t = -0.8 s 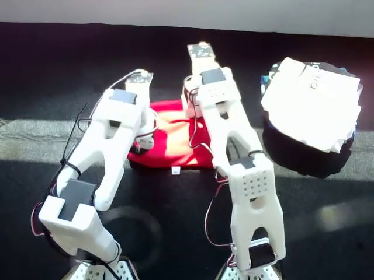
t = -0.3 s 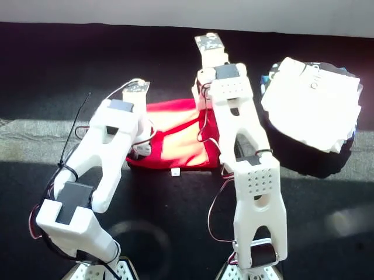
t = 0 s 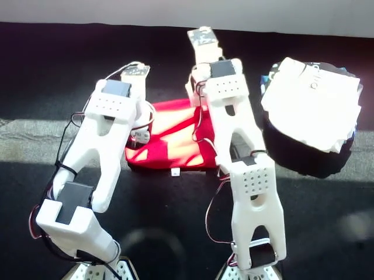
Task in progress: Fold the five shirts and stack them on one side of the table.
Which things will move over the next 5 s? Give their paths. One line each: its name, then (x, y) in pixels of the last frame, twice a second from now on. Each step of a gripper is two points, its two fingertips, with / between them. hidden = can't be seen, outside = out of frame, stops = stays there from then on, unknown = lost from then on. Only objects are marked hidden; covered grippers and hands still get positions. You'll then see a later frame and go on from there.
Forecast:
folded red shirt: (172, 134) (170, 131) (170, 131) (171, 132) (172, 133) (202, 94) (265, 57) (307, 85) (315, 95) stops
left gripper: (135, 148)/(129, 146) (106, 144)/(100, 143) (97, 143)/(91, 142) (87, 142)/(81, 142) (87, 142)/(81, 142) (81, 141)/(75, 142) (81, 141)/(75, 142) (81, 141)/(75, 142) (80, 140)/(74, 140) (71, 141)/(65, 142) (68, 167)/(61, 168)
right gripper: (202, 111)/(215, 108) (195, 110)/(212, 107) (199, 114)/(219, 111) (186, 129)/(207, 125) (188, 135)/(196, 133) (219, 98)/(226, 97) (288, 69)/(296, 69) (329, 93)/(336, 95) (338, 105)/(349, 108) (351, 102)/(369, 107) (333, 127)/(348, 132)

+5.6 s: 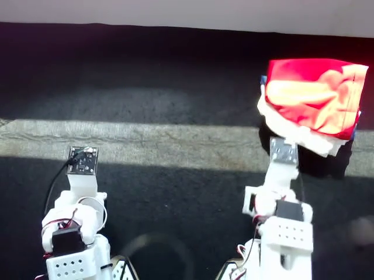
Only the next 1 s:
left gripper: (89, 219)/(84, 219) (97, 223)/(91, 222) (98, 225)/(92, 223)
right gripper: (262, 212)/(273, 213) (261, 223)/(267, 224) (261, 223)/(267, 224)

